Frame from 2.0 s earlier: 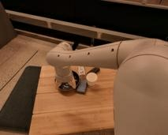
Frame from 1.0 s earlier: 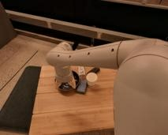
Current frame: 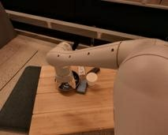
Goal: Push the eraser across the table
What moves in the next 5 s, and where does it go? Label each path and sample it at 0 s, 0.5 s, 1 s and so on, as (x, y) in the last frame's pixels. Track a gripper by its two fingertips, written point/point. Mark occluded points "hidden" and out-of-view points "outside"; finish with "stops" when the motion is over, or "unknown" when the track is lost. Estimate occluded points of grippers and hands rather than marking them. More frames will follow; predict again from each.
robot's right gripper: (58, 89)/(75, 87) (59, 86)/(75, 85) (66, 73)/(82, 73) (71, 73)/(78, 73) (85, 68)/(86, 68) (91, 67)/(92, 67) (94, 66)/(95, 67) (102, 64)/(103, 64) (101, 69)/(102, 69) (101, 69)/(102, 70) (102, 74)/(102, 75)

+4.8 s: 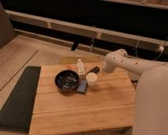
black rectangular eraser: (93, 71) (93, 71) (93, 71) (93, 71) (95, 68) stops
robot's right gripper: (102, 74)/(103, 74) (102, 73)/(103, 73) (99, 72)/(99, 72) (97, 73)/(98, 73) (99, 68)/(100, 68) (99, 51)/(100, 51) (99, 50)/(100, 50) (94, 54)/(95, 54) (88, 60)/(89, 60) (89, 62)/(89, 62) (89, 62)/(90, 62)

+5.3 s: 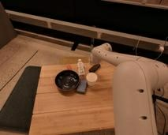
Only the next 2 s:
black rectangular eraser: (95, 68) (94, 68) (93, 67) (92, 66) hidden
robot's right gripper: (92, 65)/(93, 65) (96, 67)/(97, 67) (94, 69)/(95, 69) (91, 63)/(92, 63) (81, 47)/(82, 47)

